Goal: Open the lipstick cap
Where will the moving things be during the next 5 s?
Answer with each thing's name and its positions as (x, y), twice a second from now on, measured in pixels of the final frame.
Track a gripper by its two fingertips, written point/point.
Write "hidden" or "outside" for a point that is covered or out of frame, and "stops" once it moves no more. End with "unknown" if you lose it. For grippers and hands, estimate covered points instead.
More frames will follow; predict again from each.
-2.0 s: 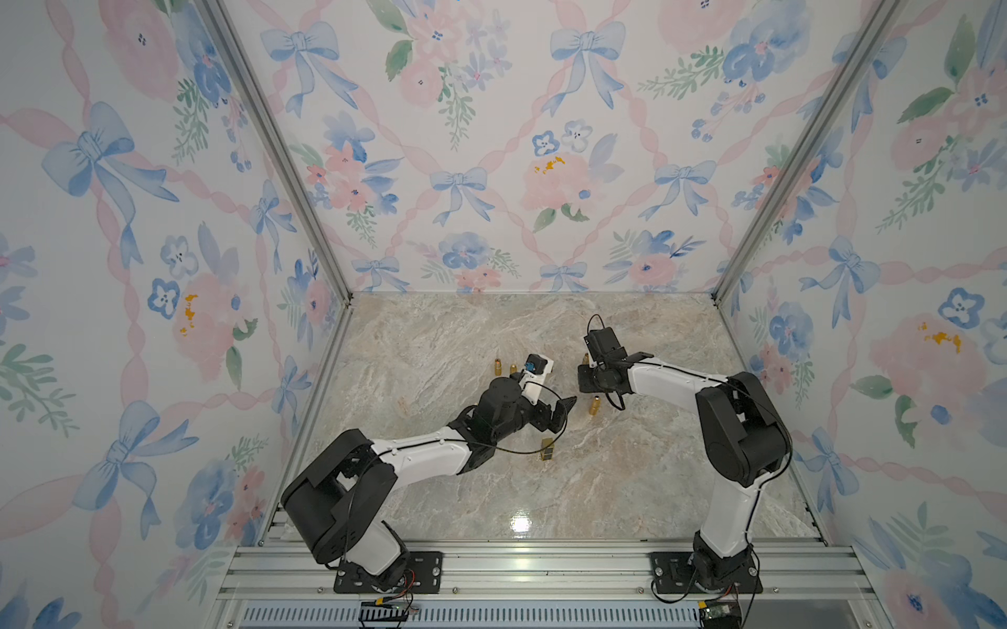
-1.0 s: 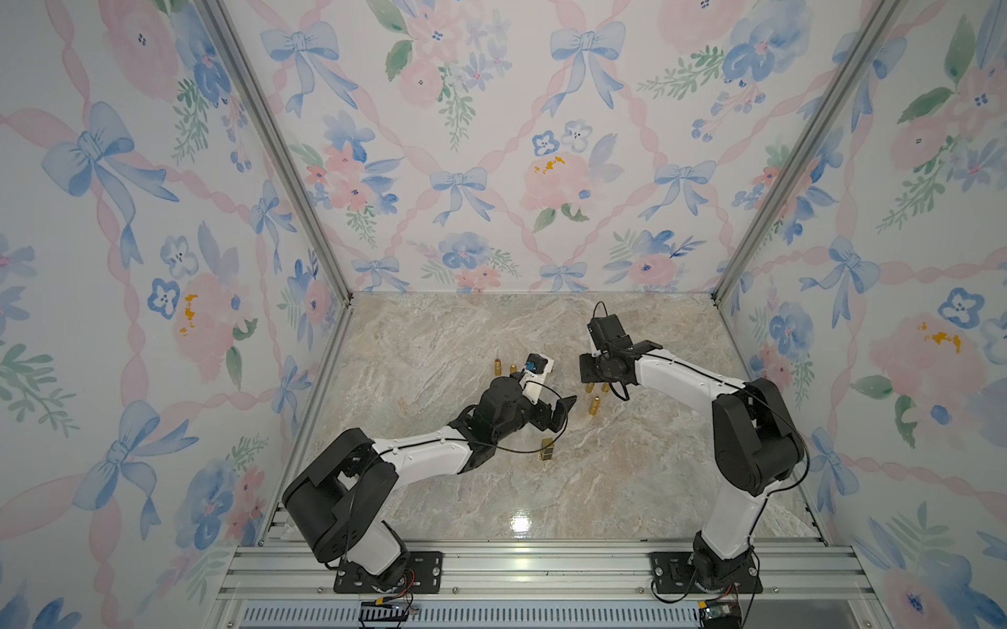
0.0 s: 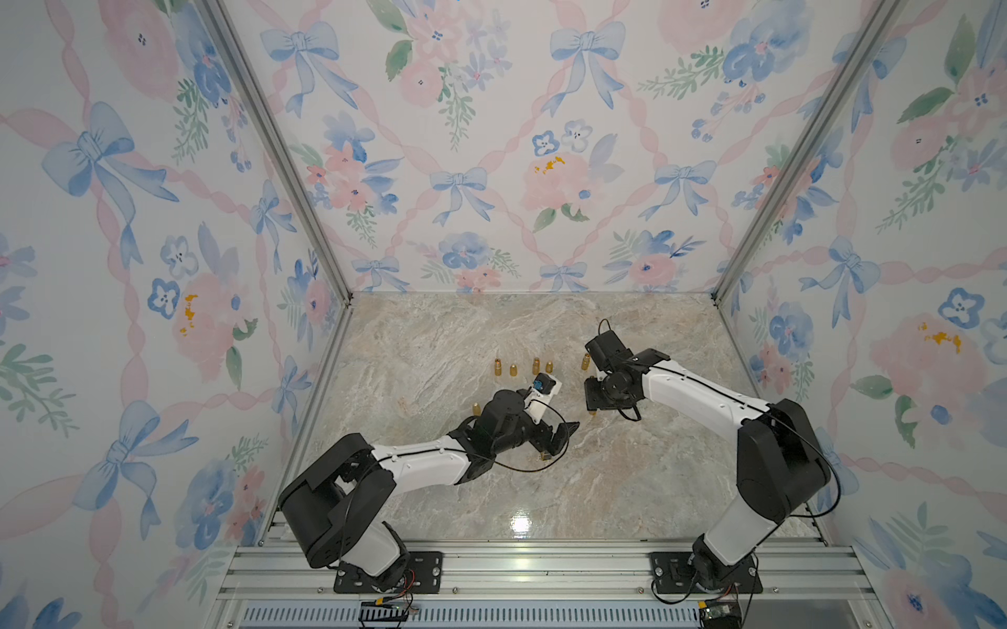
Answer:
gold lipstick base: (593, 407) (593, 407) hidden hidden (588, 403) (573, 403) stops
gold lipstick cap: hidden hidden hidden hidden hidden (581, 393) (581, 392) (581, 390) (581, 390) (585, 385) (595, 378)
robot's left gripper: (549, 399)/(578, 425) (547, 398)/(577, 424) (546, 398)/(576, 423) (544, 396)/(575, 421) (557, 399)/(577, 425) (569, 406)/(579, 423) (578, 405)/(582, 412) (574, 406)/(578, 412) stops
robot's right gripper: (589, 402)/(609, 401) (589, 402)/(601, 401) (591, 405)/(600, 404) (593, 406)/(600, 405) (585, 397)/(592, 397) (575, 403)/(581, 403) (570, 402)/(576, 403) (566, 400)/(580, 401) (571, 394)/(580, 394) (572, 391)/(577, 391) (576, 384)/(581, 385)

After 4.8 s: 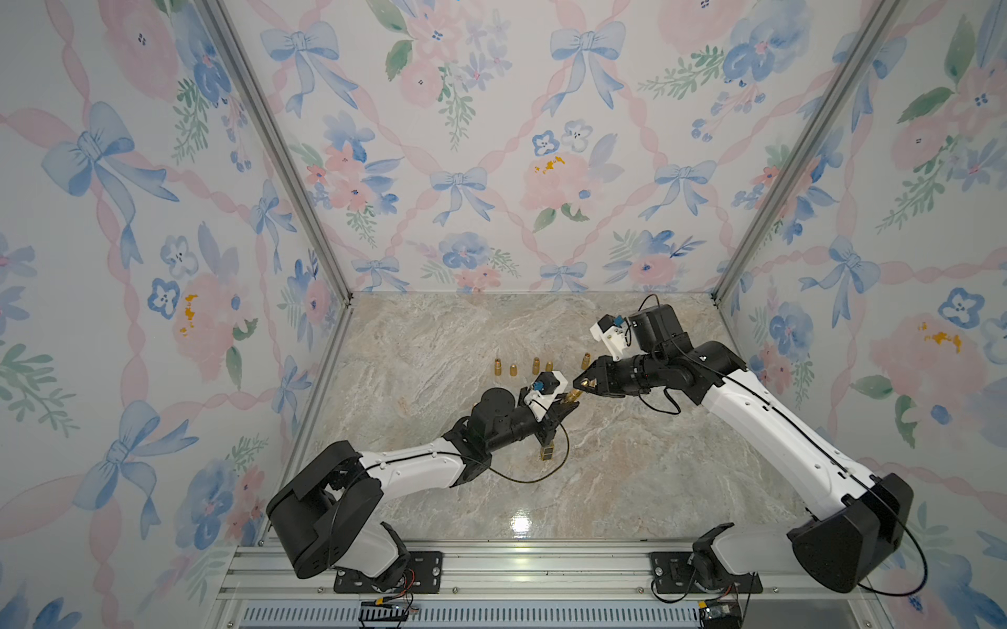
gold lipstick cap: (588, 382) (604, 373) (618, 403) hidden hidden hidden (607, 410) stops
robot's left gripper: (570, 401)/(575, 408) (563, 405)/(568, 411) (562, 404)/(568, 411) (566, 407)/(572, 414) (564, 404)/(570, 410) (564, 403)/(569, 410) (565, 400)/(571, 406) (571, 385)/(577, 390) (574, 388)/(580, 395) (573, 388)/(579, 394) (561, 380)/(583, 401)
robot's right gripper: (573, 387)/(579, 387) (594, 372)/(599, 374) (616, 397)/(622, 399) (611, 404)/(617, 405) (605, 406)/(612, 407) (601, 407)/(614, 408) (610, 389)/(630, 391) (584, 383)/(599, 387) (565, 385)/(575, 387) (566, 385)/(571, 386) (580, 375)/(586, 376)

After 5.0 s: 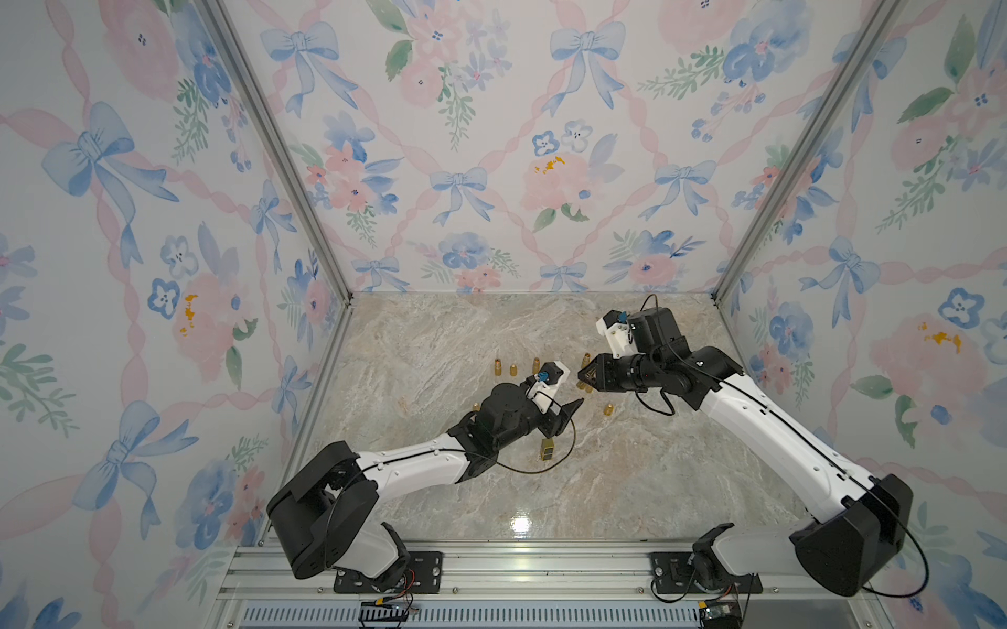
gold lipstick base: (584, 385) hidden hidden hidden hidden hidden (590, 410) hidden hidden hidden hidden
robot's left gripper: (561, 380)/(583, 401) (536, 388)/(569, 417) (527, 392)/(561, 416) (525, 392)/(560, 416) (524, 392)/(559, 415) (522, 390)/(557, 413) (495, 383)/(534, 400) (441, 387)/(483, 389) (422, 402)/(463, 396) stops
robot's right gripper: (580, 375)/(586, 376) (591, 401)/(598, 400) (589, 408)/(595, 407) (586, 410)/(592, 409) (585, 409)/(591, 408) (580, 404)/(597, 402) (558, 376)/(581, 372) (497, 403)/(521, 396) (470, 412)/(491, 406) (470, 412)/(483, 408) (472, 409)/(479, 406)

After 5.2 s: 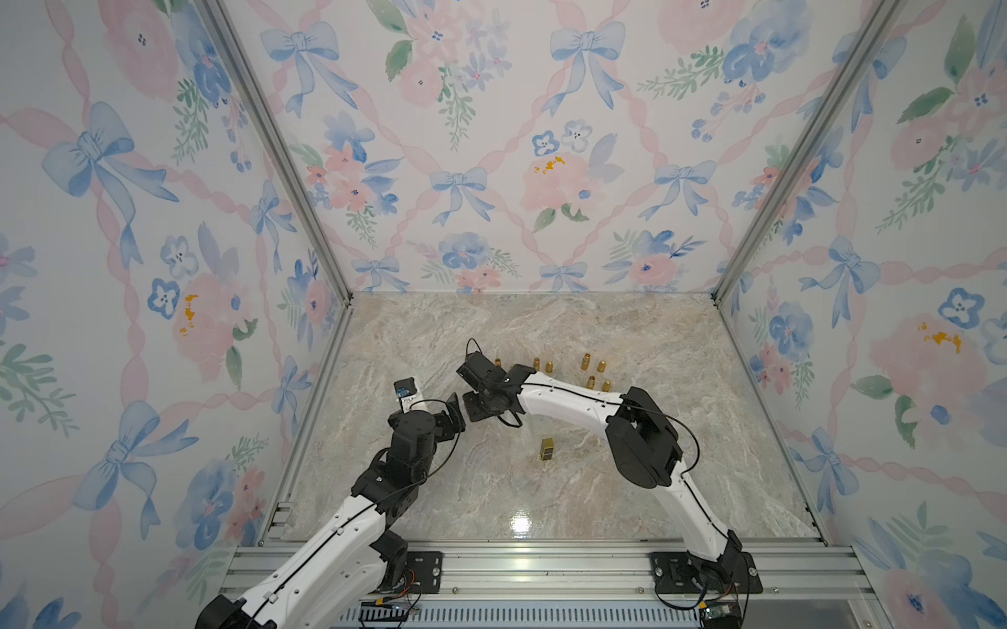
gold lipstick cap: hidden hidden hidden (529, 399) (534, 397) (537, 393) (537, 393) (539, 389) (549, 371) hidden hidden
robot's left gripper: (415, 404)/(455, 395) (429, 400)/(469, 398) (488, 407)/(516, 424) (524, 407)/(535, 418) (533, 409)/(538, 415) (535, 407)/(540, 413) (534, 406)/(539, 411) (533, 404)/(538, 409) (521, 418)/(527, 423) (518, 409)/(524, 414) (516, 408)/(522, 413)
robot's right gripper: (473, 408)/(479, 406) (491, 399)/(498, 397) (517, 390)/(524, 389) (524, 400)/(530, 398) (529, 401)/(535, 399) (531, 395)/(540, 392) (532, 393)/(538, 392) (532, 390)/(538, 389) (545, 369)/(551, 368) (549, 395)/(555, 394) (548, 399)/(554, 398)

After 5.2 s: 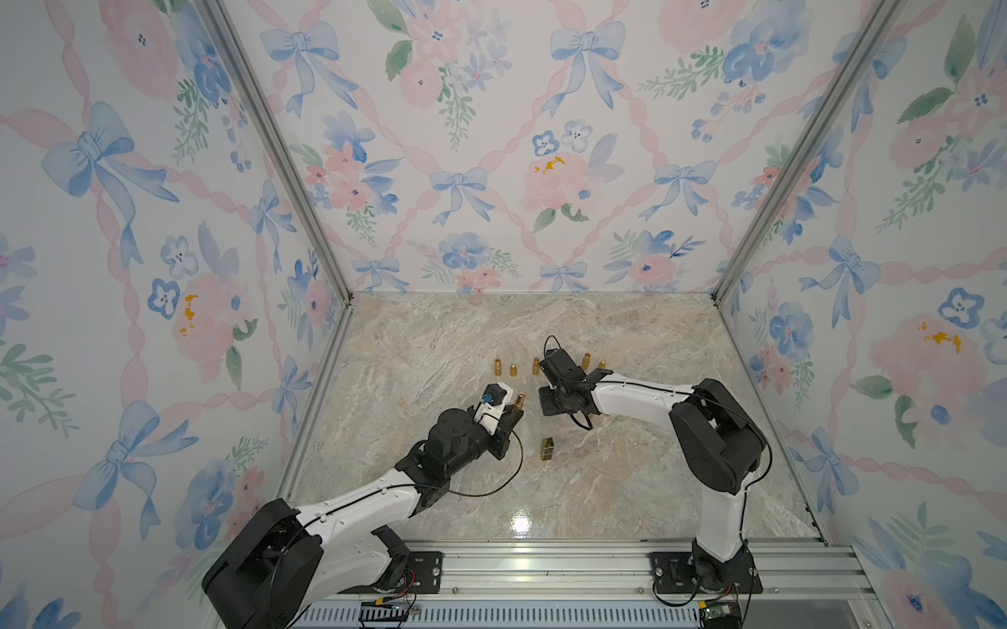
robot's left gripper: (516, 408)/(522, 413) (515, 408)/(521, 412) (515, 407)/(521, 412) (519, 402)/(525, 407) (525, 400)/(531, 405) (524, 400)/(530, 405) (521, 396)/(533, 405) (505, 397)/(535, 420) (493, 398)/(528, 418) stops
robot's right gripper: (549, 401)/(555, 400) (547, 401)/(553, 400) (546, 393)/(564, 389) (546, 387)/(566, 383) (526, 395)/(540, 394) (519, 397)/(527, 396) (522, 393)/(528, 392) (529, 384)/(536, 383) (533, 397)/(539, 395) stops

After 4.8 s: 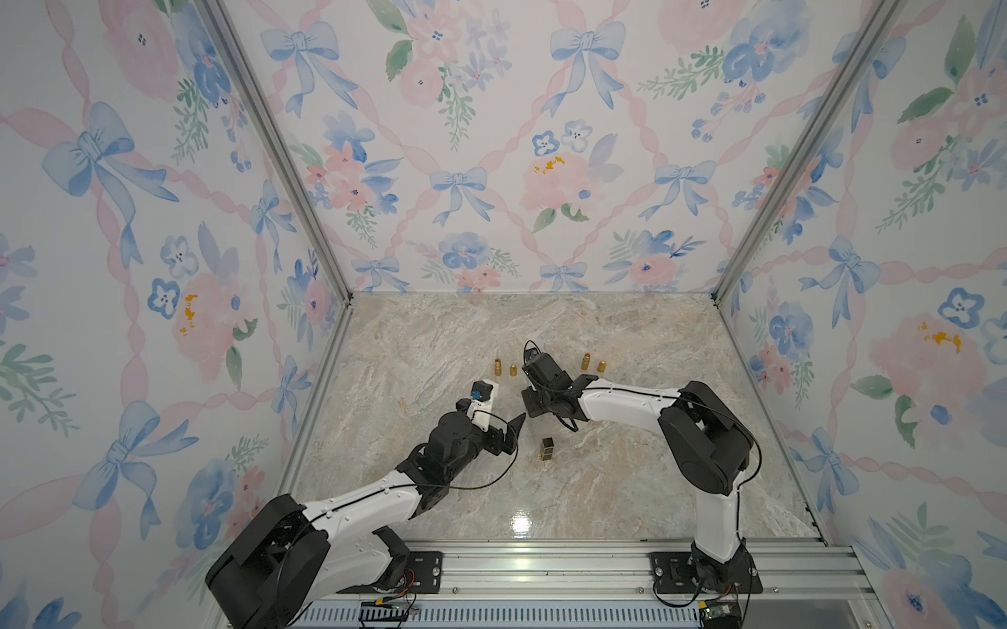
square black and gold lipstick: (546, 448) (546, 448) (546, 448) (546, 448) (546, 448) hidden hidden hidden (541, 427) stops
robot's left gripper: (489, 398)/(524, 416) (488, 398)/(524, 415) (488, 398)/(524, 415) (487, 409)/(521, 427) (484, 420)/(518, 438) (482, 422)/(516, 440) (481, 422)/(516, 439) (497, 420)/(527, 446) (524, 420)/(542, 444) (541, 425)/(547, 434) (540, 422)/(546, 430)
robot's right gripper: (531, 397)/(537, 395) (530, 397)/(538, 394) (528, 394)/(545, 388) (540, 400)/(564, 394) (534, 443)/(559, 439) (538, 453)/(553, 451) (542, 451)/(551, 449) (538, 427)/(547, 425) stops

